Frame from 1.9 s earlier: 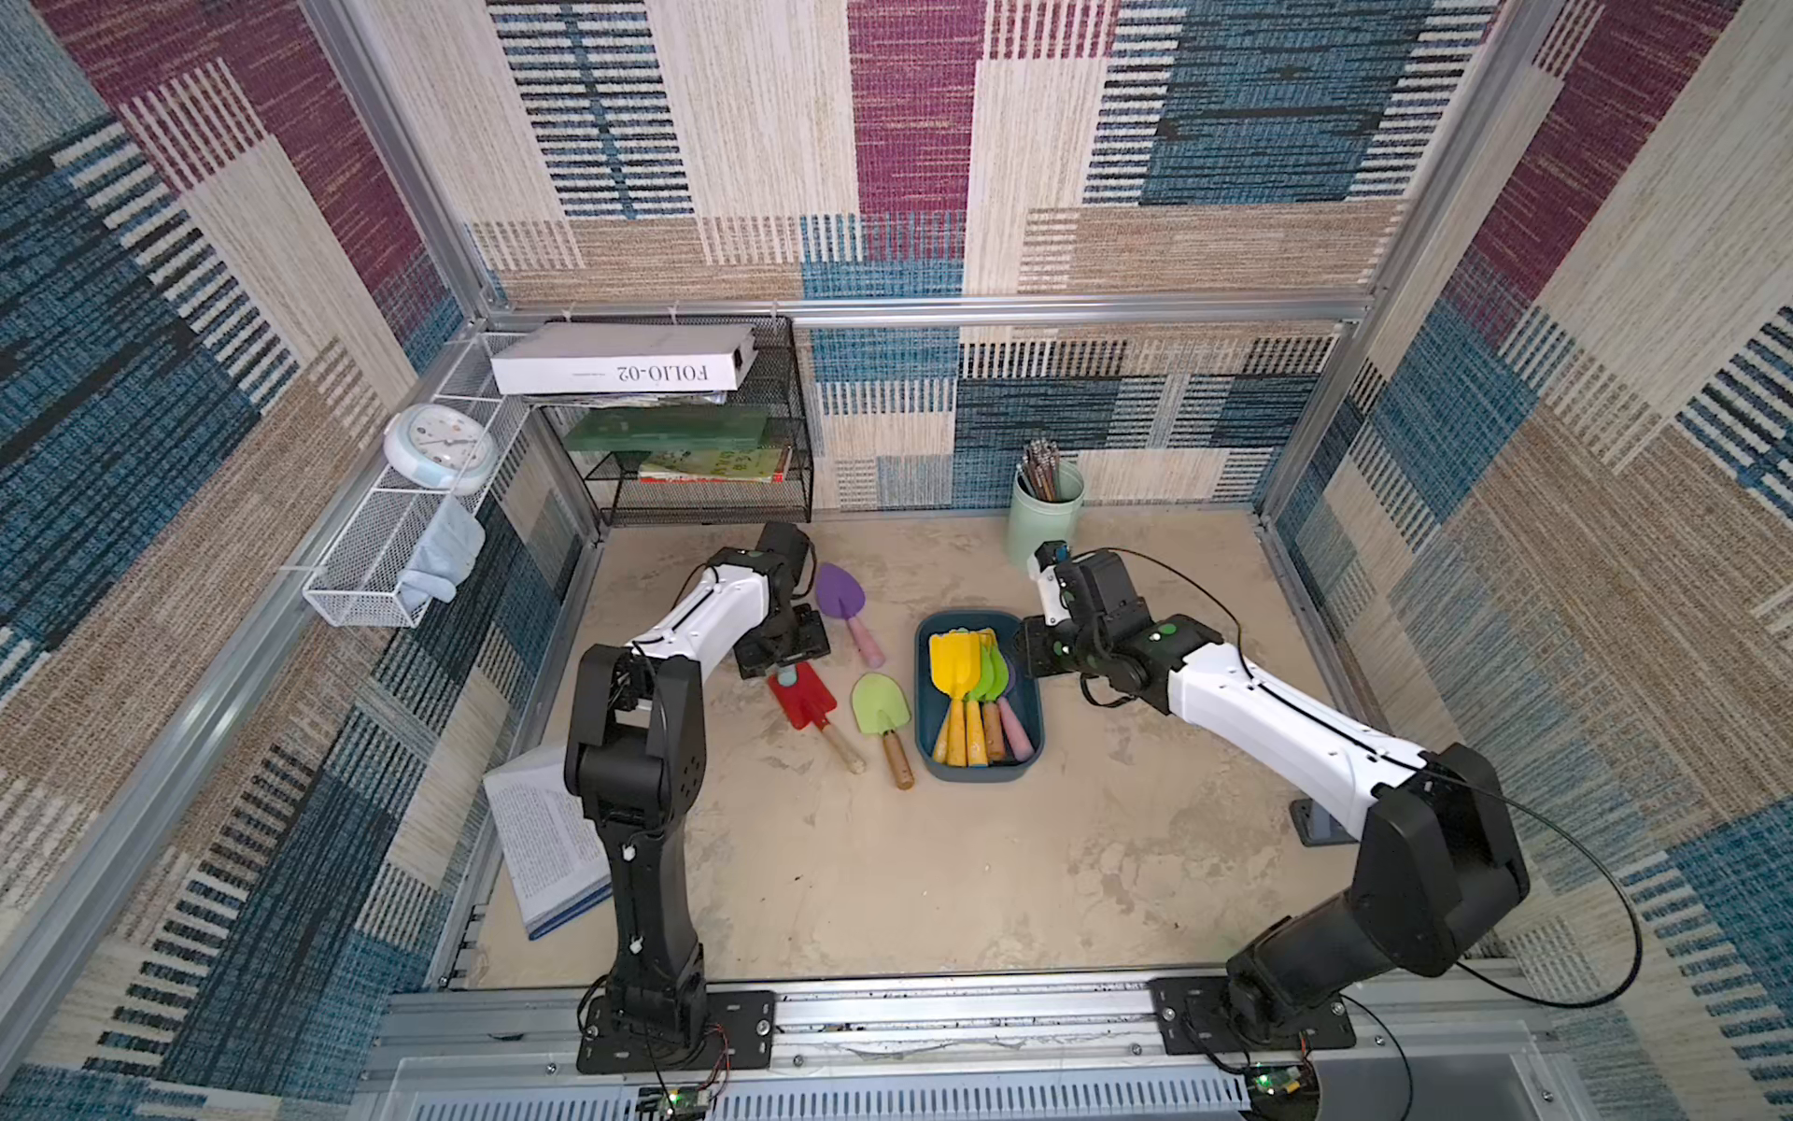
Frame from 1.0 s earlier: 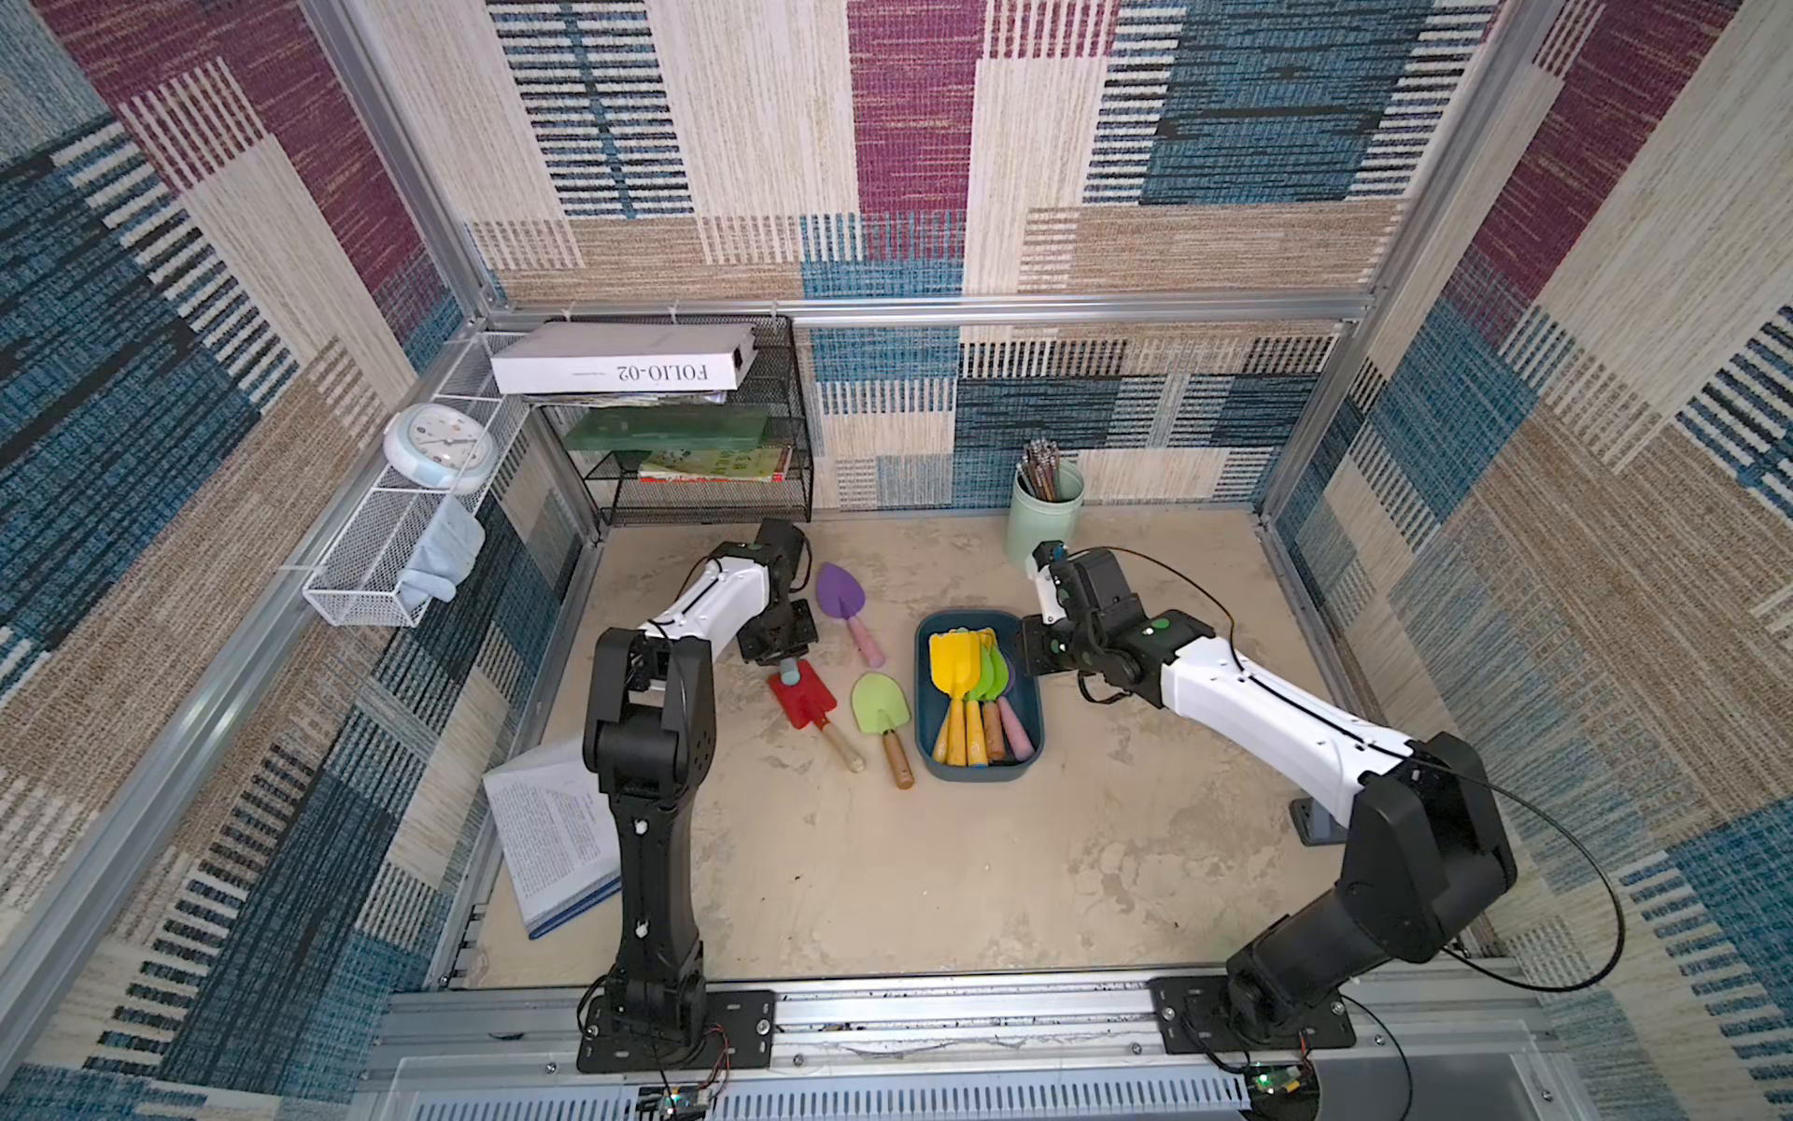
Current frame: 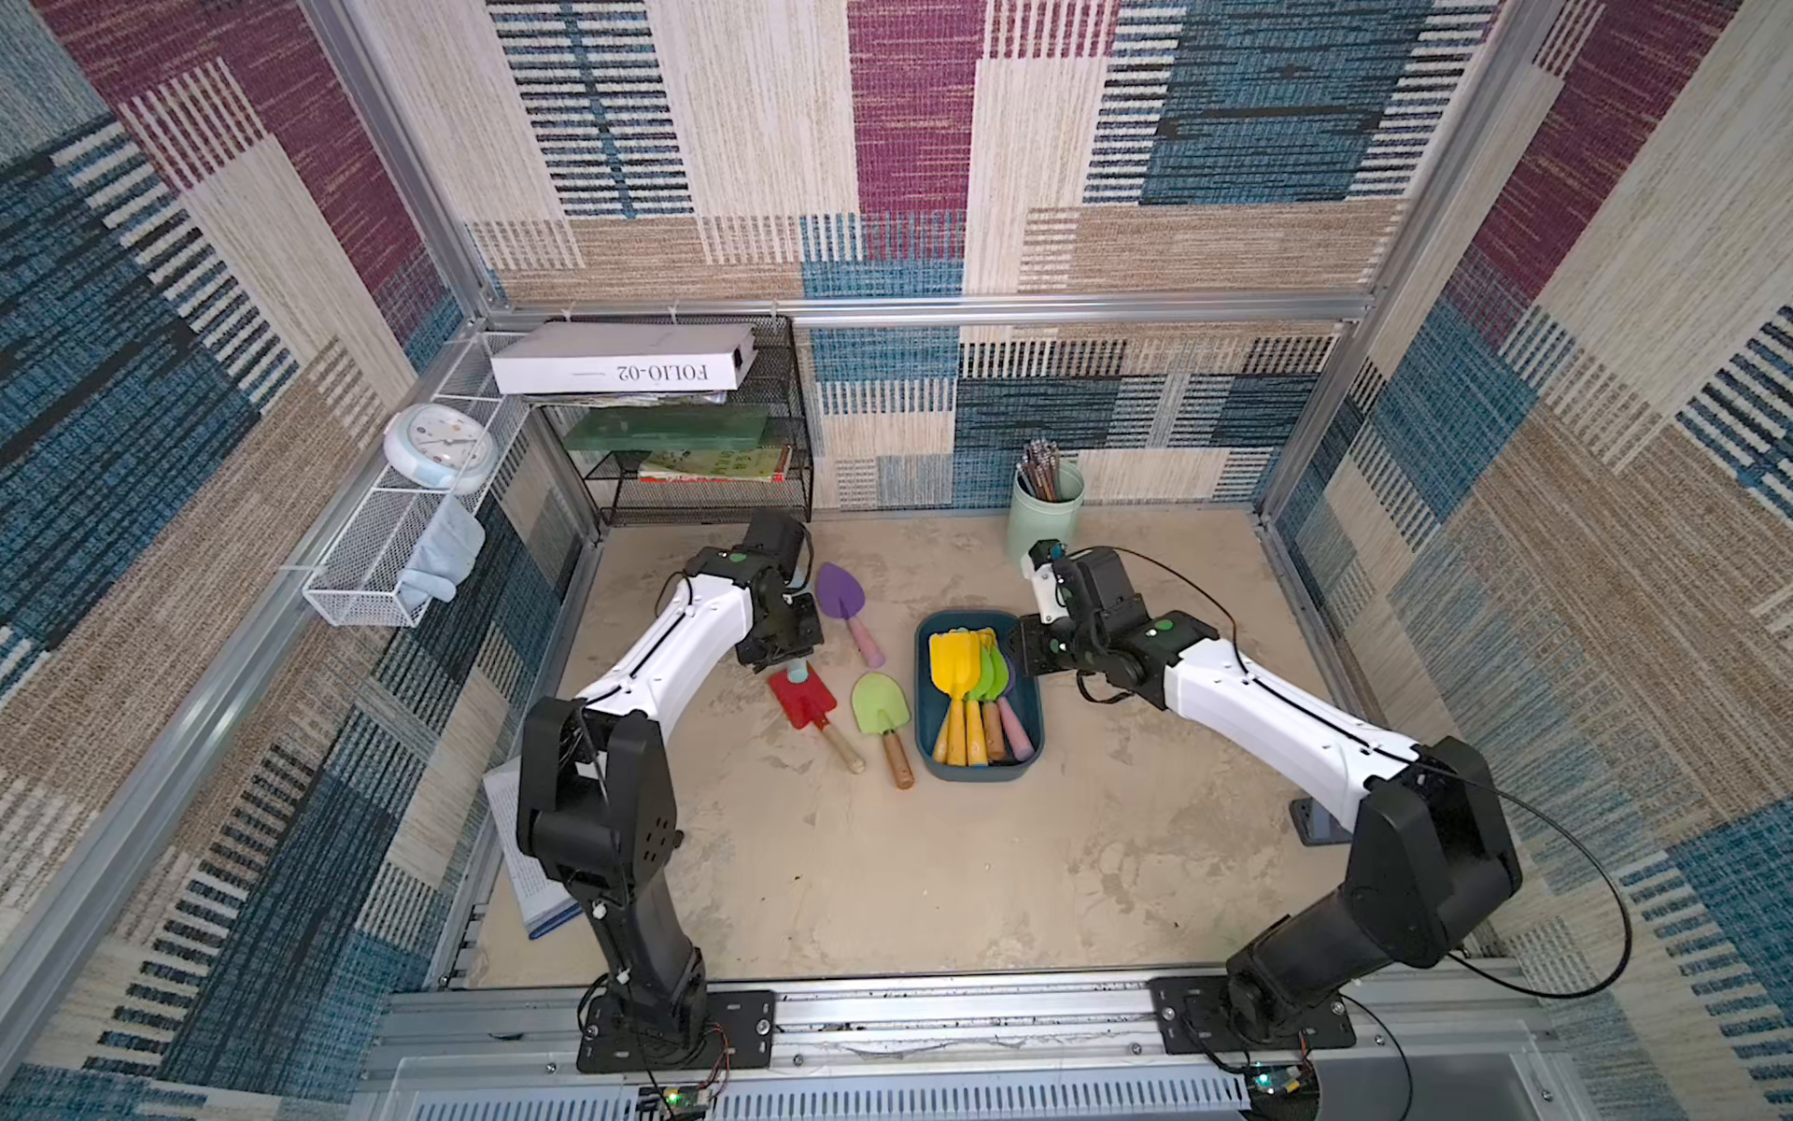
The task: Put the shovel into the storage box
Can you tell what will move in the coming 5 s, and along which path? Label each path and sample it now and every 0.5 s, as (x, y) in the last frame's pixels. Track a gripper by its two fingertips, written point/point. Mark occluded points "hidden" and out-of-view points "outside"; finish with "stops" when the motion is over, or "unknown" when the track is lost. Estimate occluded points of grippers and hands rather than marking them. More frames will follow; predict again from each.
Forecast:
light blue shovel: (784, 619) (869, 645) (908, 653) (920, 653) (931, 653) (943, 649) (975, 657) (996, 671) (1000, 680) stops
robot's left gripper: (790, 654)/(803, 650) (856, 683)/(871, 681) (894, 699)/(909, 698) (911, 694)/(926, 693) (907, 696)/(945, 694) (894, 690)/(956, 687) stops
robot's right gripper: (1008, 640)/(1021, 638) (955, 631)/(968, 629) (938, 628)/(952, 627) (933, 628)/(943, 628) (937, 624)/(938, 624) (945, 625)/(947, 625) (993, 635)/(994, 635) (1008, 651)/(1009, 651) (1011, 658)/(1012, 658) (1006, 661)/(1019, 660) (1019, 652)/(1034, 651)

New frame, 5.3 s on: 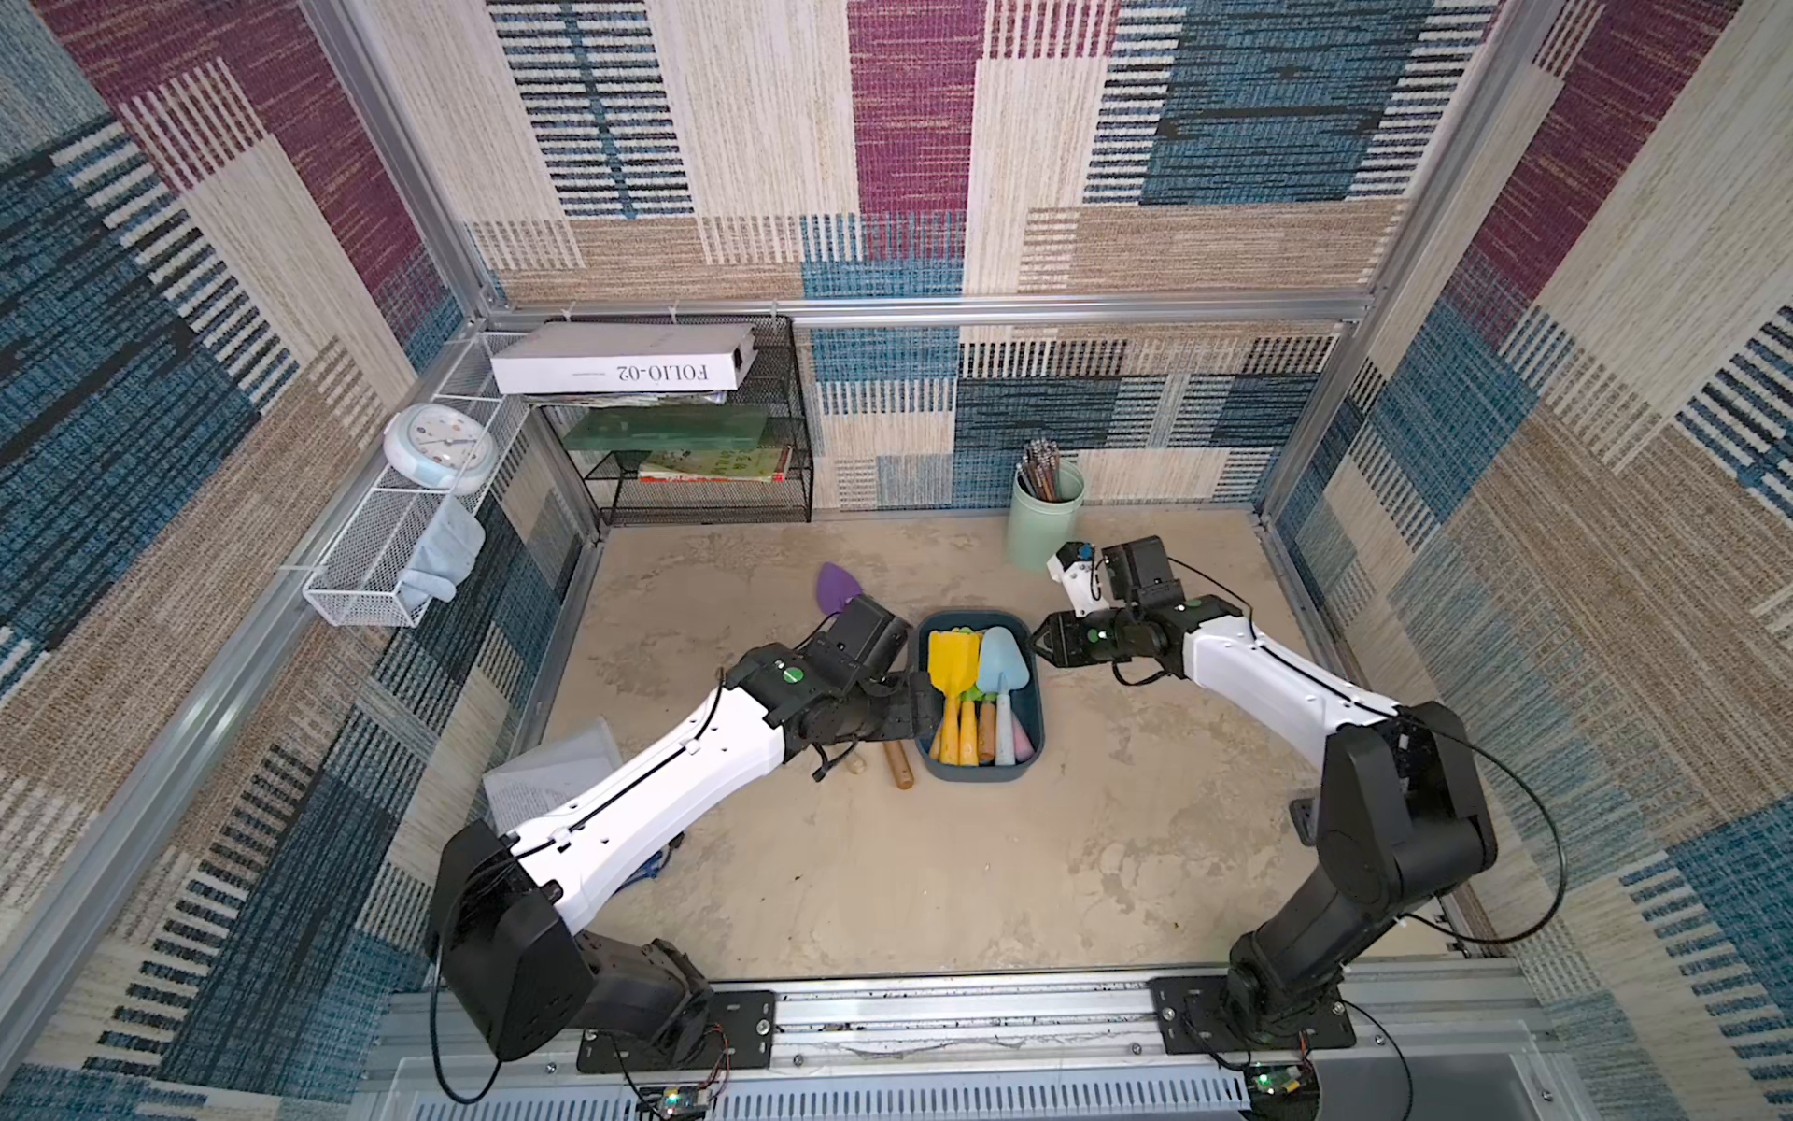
red shovel with wooden handle: (815, 712) hidden hidden hidden hidden (829, 688) (910, 670) (944, 670) stops
robot's left gripper: (860, 717)/(929, 710) (815, 774)/(875, 750) (829, 783)/(879, 753) (842, 769)/(863, 756) (841, 764)/(854, 756) (855, 749)/(870, 743) (909, 746)/(925, 744) (936, 746)/(952, 745) (942, 744)/(958, 743) (929, 741)/(981, 738) (915, 733)/(981, 732)
robot's right gripper: (1030, 643)/(1046, 641) (1048, 631)/(1066, 628) (1048, 643)/(1065, 640) (1047, 647)/(1064, 643) (1047, 648)/(1064, 645) (1026, 646)/(1040, 645) (975, 646)/(988, 645) (956, 644)/(968, 644) stops

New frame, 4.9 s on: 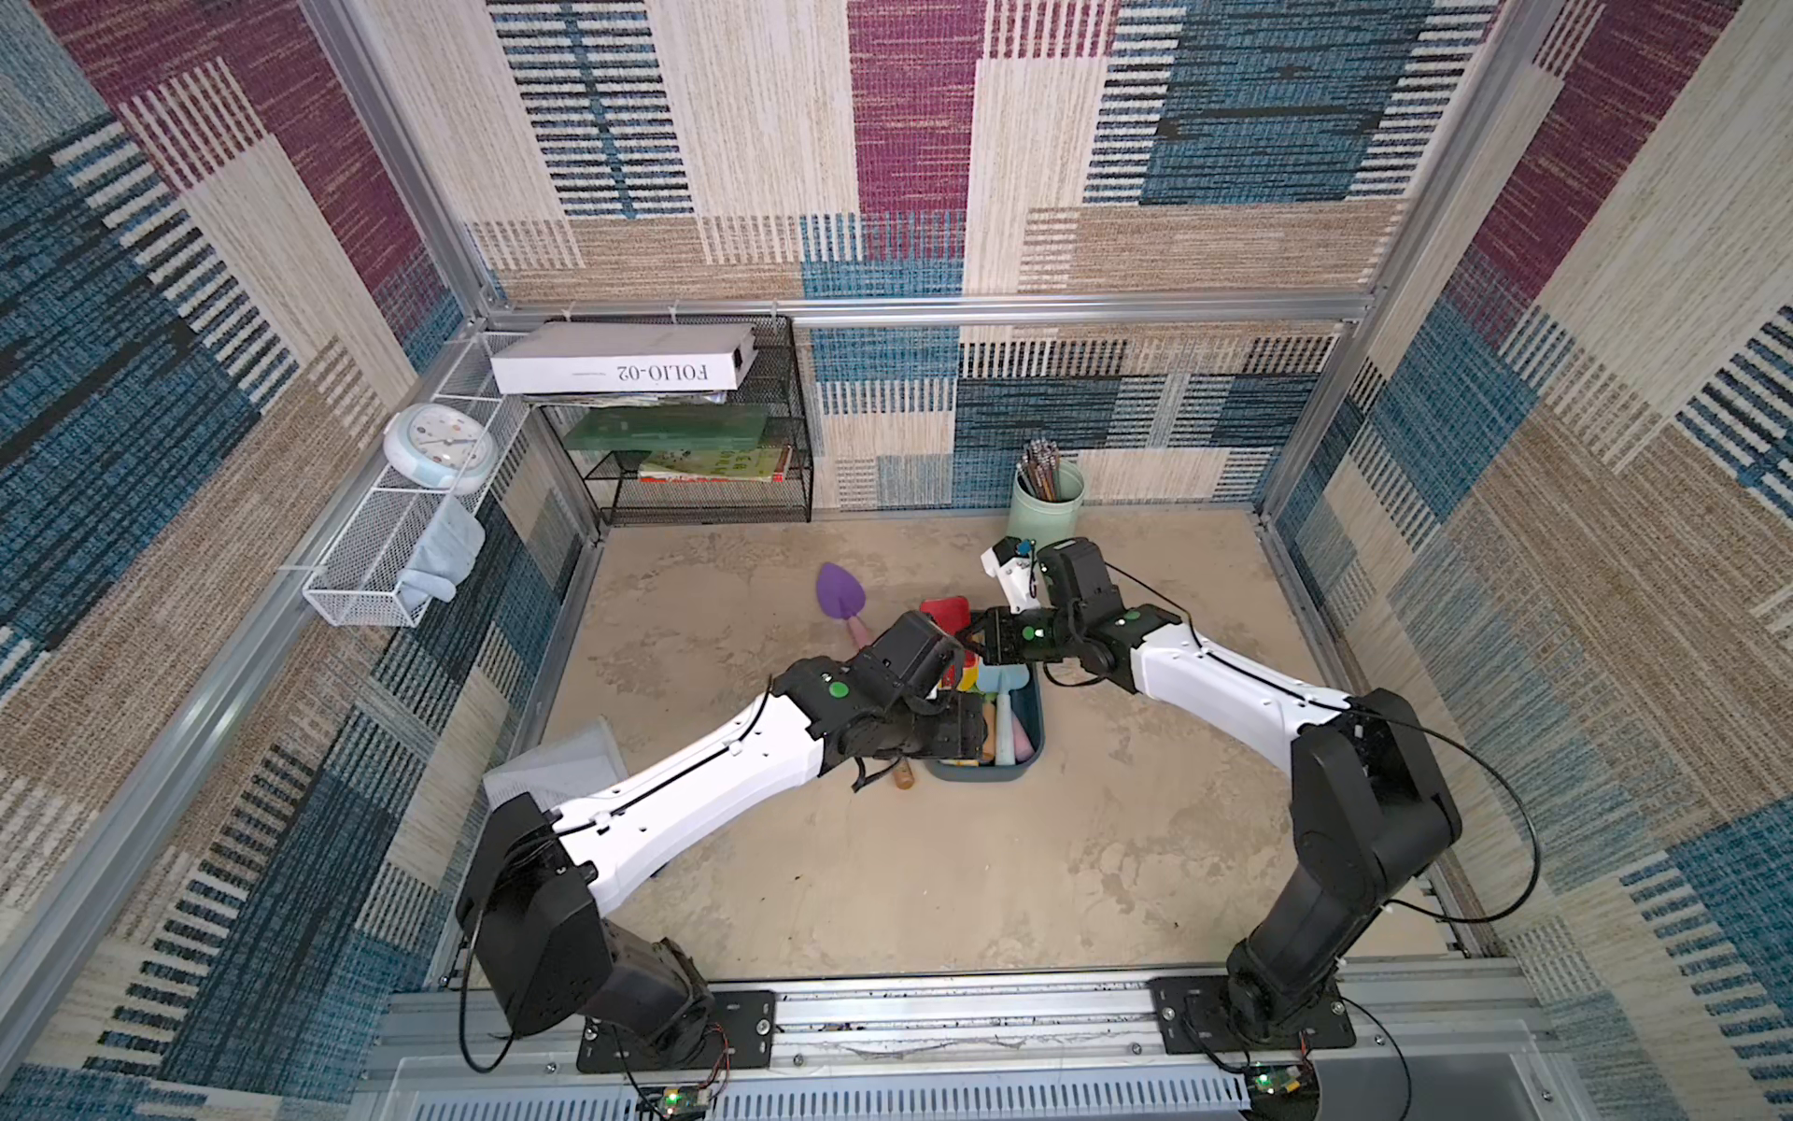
robot's left gripper: (922, 735)/(984, 733) (900, 730)/(972, 732) (898, 727)/(970, 729) (898, 727)/(970, 730) (899, 728)/(971, 732) (864, 716)/(934, 709) (828, 691)/(889, 670) (845, 663)/(899, 643) (851, 660)/(894, 643) (858, 656)/(884, 647) (861, 656)/(875, 651)
robot's right gripper: (959, 637)/(960, 637) (970, 644)/(971, 644) (977, 652)/(979, 652) (974, 655)/(979, 655) (976, 652)/(989, 652) (995, 634)/(1009, 632) (994, 635)/(1007, 633) (997, 637)/(1009, 634) (1007, 640)/(1019, 637) stops

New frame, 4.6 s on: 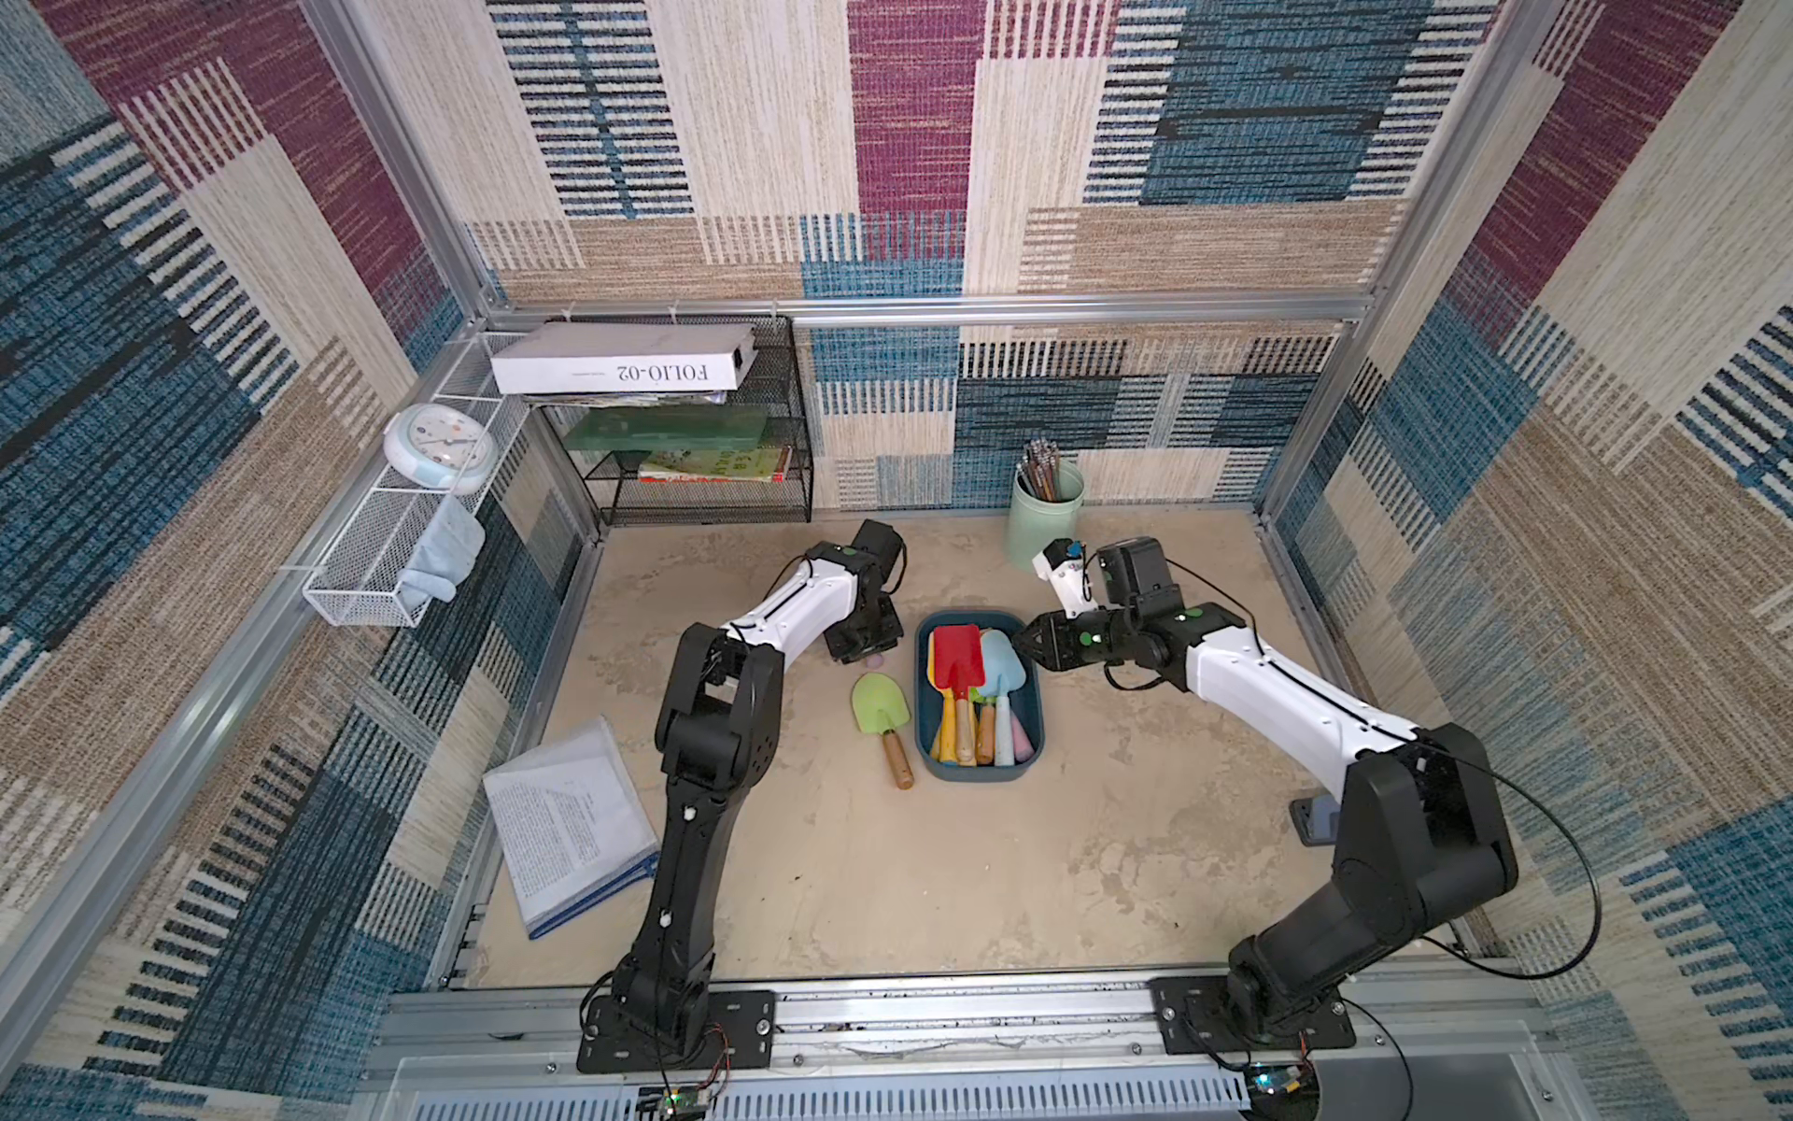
purple shovel with pink handle: (849, 611) (874, 614) (899, 617) (924, 619) (945, 640) (965, 660) (974, 662) (982, 659) (983, 670) stops
robot's left gripper: (860, 657)/(880, 649) (860, 650)/(874, 644) (875, 644)/(892, 639) (916, 678)/(933, 675) (949, 708)/(967, 707) (959, 715)/(978, 713) (945, 710)/(1005, 705) (927, 707)/(991, 704) (915, 707)/(980, 704) (915, 708)/(979, 704) (901, 727)/(965, 722)
robot's right gripper: (1014, 641)/(1026, 639) (1017, 639)/(1029, 636) (1008, 637)/(1021, 636) (995, 626)/(1010, 628) (986, 623)/(1000, 626) (984, 625)/(986, 625) (983, 621)/(984, 621) (995, 630)/(996, 630) (993, 643)/(994, 643) (990, 652)/(998, 654) (998, 643)/(1012, 645)

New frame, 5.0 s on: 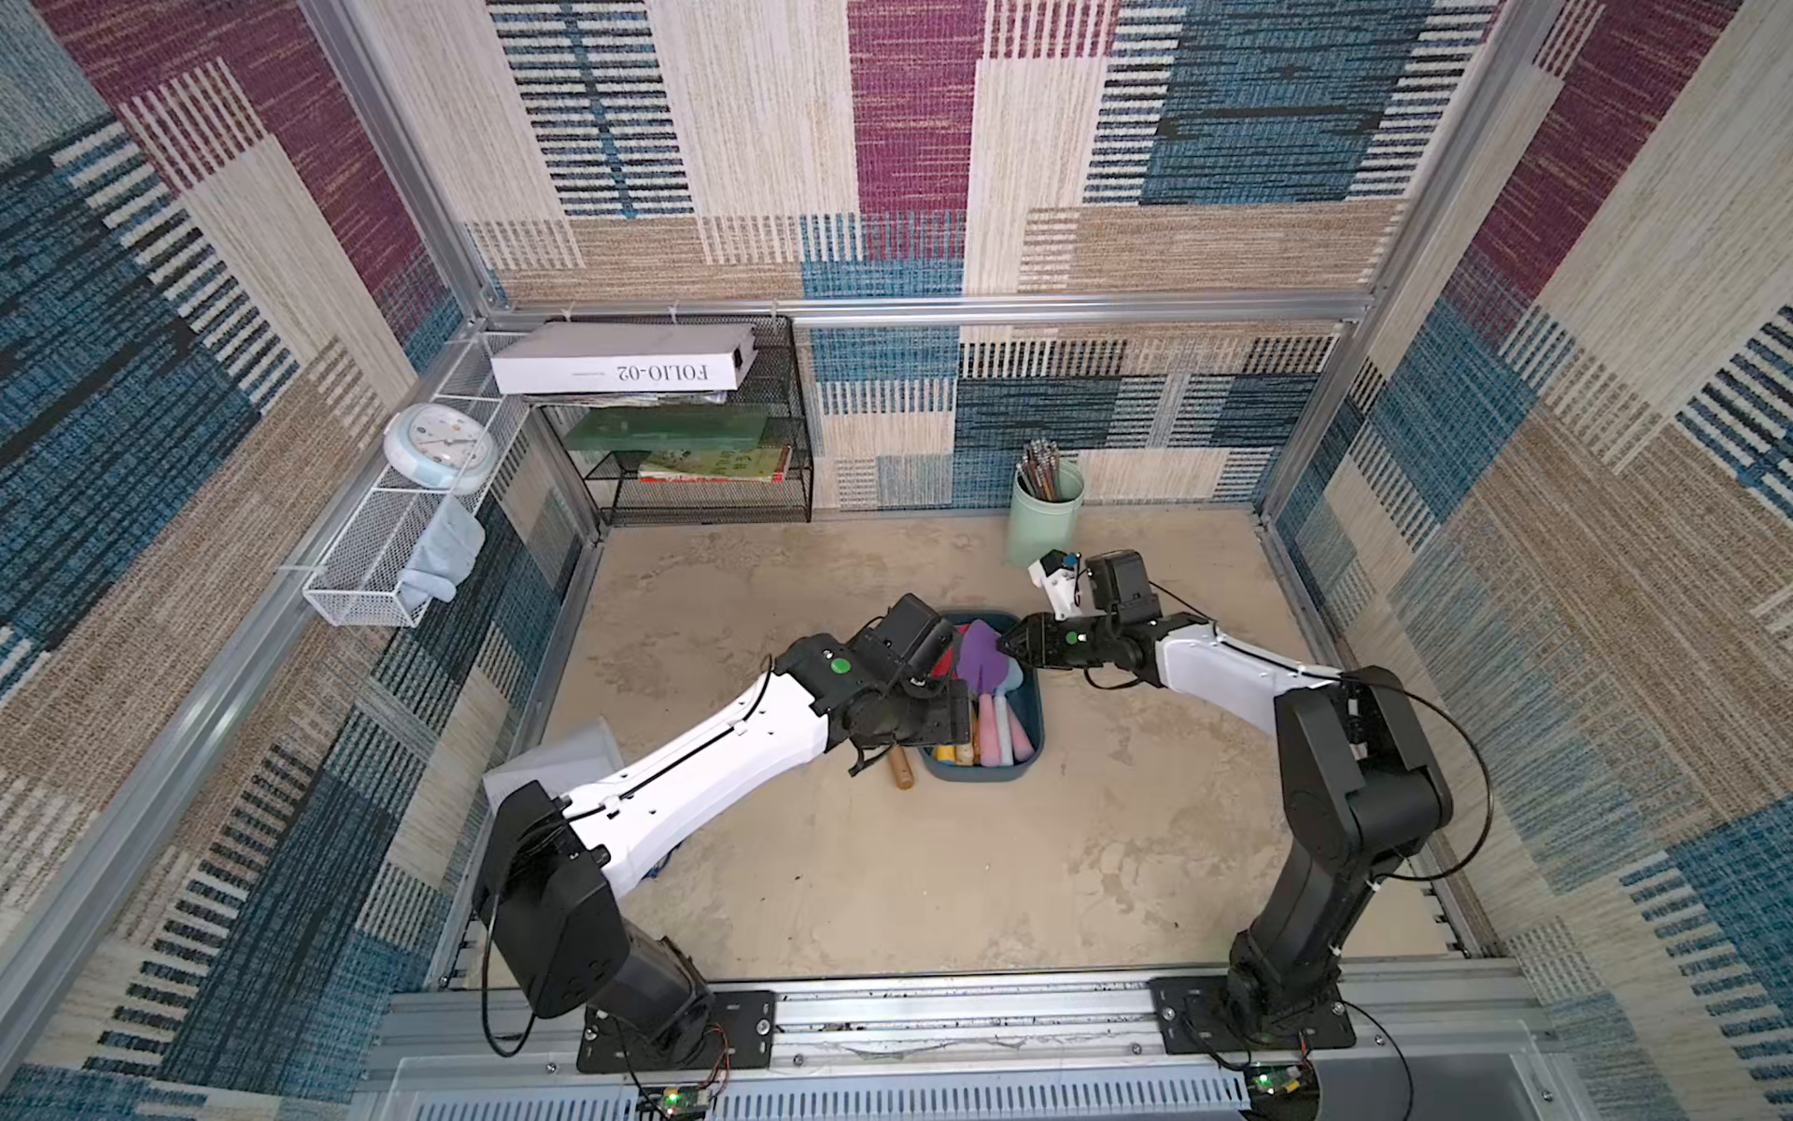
light green shovel with wooden handle: (885, 723) (885, 723) (885, 723) (885, 723) (889, 721) (908, 709) (927, 697) (945, 687) (959, 683) stops
robot's left gripper: (901, 727)/(965, 722) (855, 763)/(914, 746) (859, 781)/(910, 759) (875, 784)/(917, 765) (892, 779)/(902, 774) (879, 760)/(895, 753) (904, 743)/(922, 739) (941, 739)/(959, 737) (954, 734)/(971, 732) (951, 732)/(978, 729) (929, 731)/(990, 727)
robot's right gripper: (998, 643)/(1012, 645) (1014, 638)/(1024, 638) (1022, 639)/(1030, 640) (1026, 642)/(1034, 642) (1026, 643)/(1035, 643) (1024, 643)/(1034, 643) (1006, 642)/(1019, 643) (978, 643)/(990, 643) (972, 643)/(980, 643) stops

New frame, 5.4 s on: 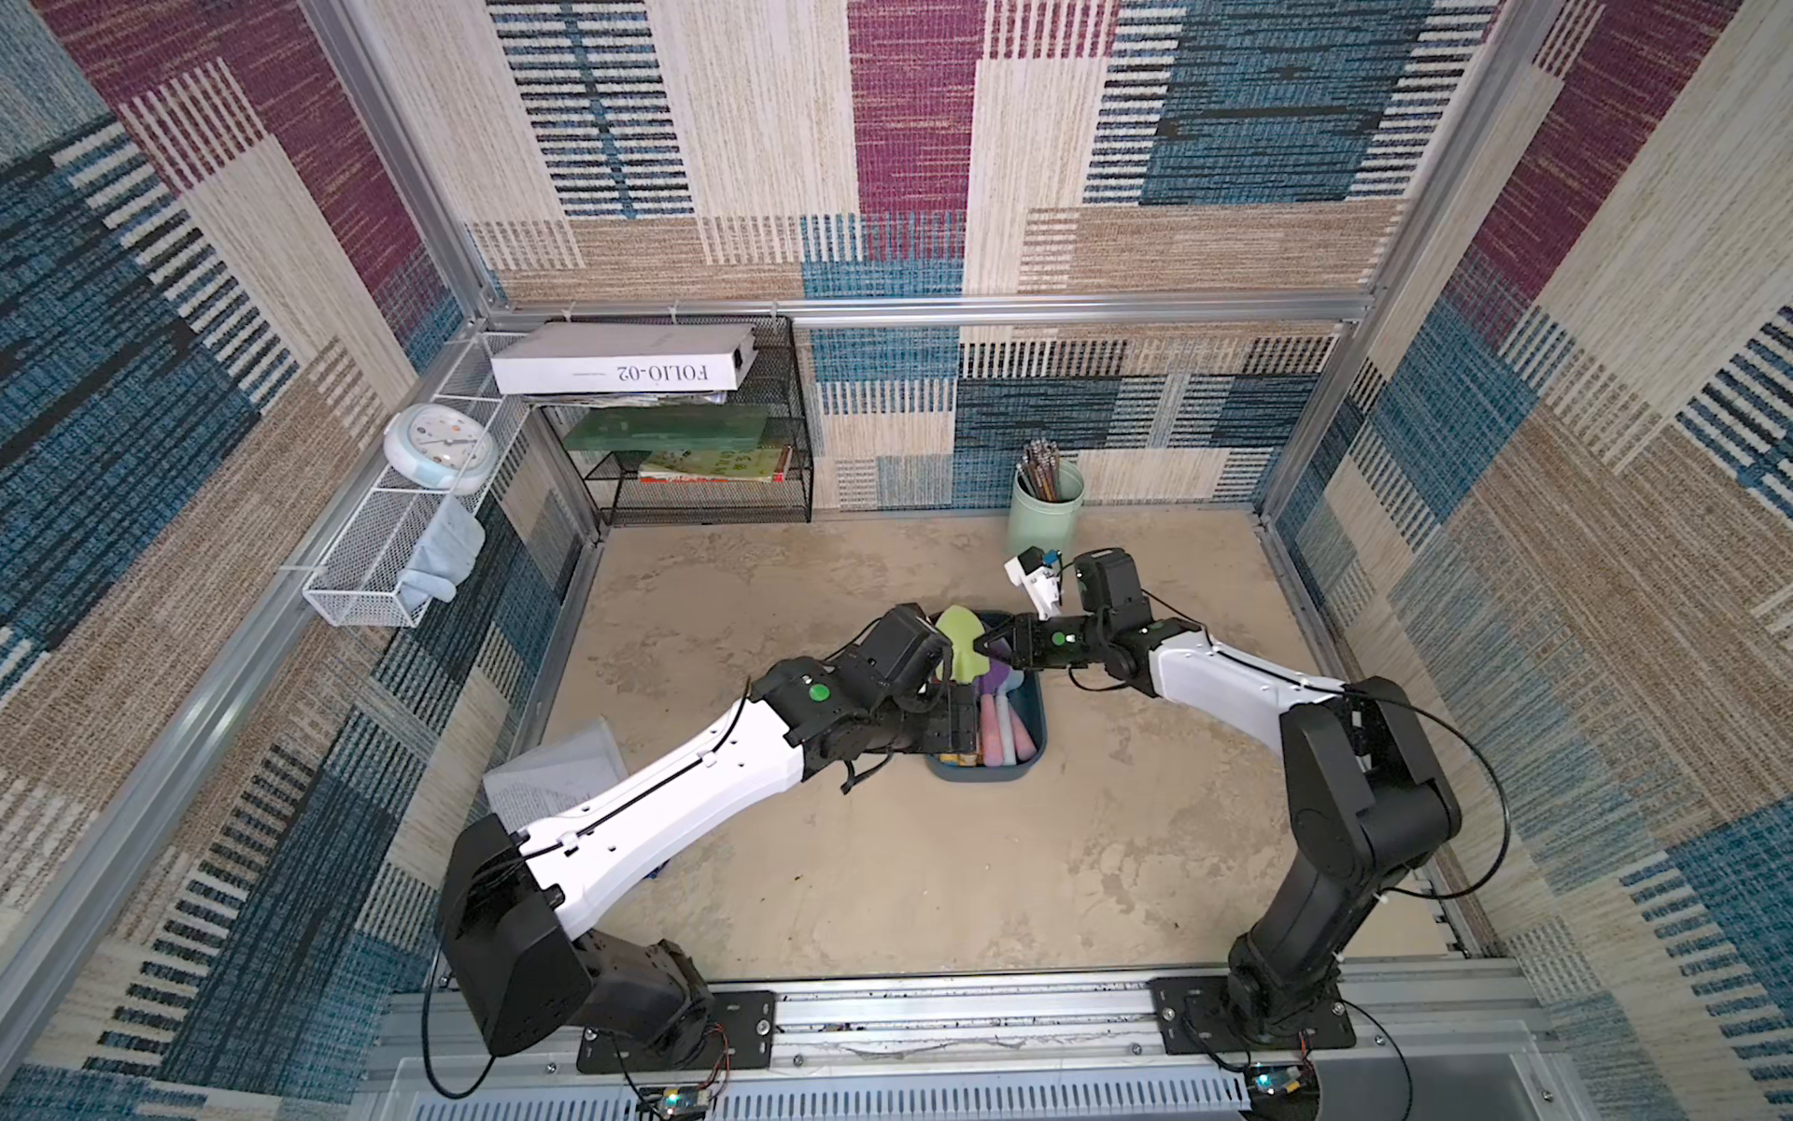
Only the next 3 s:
robot's left gripper: (909, 724)/(977, 722) (909, 722)/(977, 721) (909, 721)/(977, 722) (884, 714)/(951, 714) (671, 692)/(753, 671) (643, 731)/(722, 719) (682, 672)/(753, 671)
robot's right gripper: (977, 644)/(977, 644) (984, 658)/(985, 658) (981, 656)/(990, 657) (992, 643)/(1002, 644) (1099, 635)/(1115, 637) (1172, 663)/(1191, 663) (1191, 676)/(1211, 676)

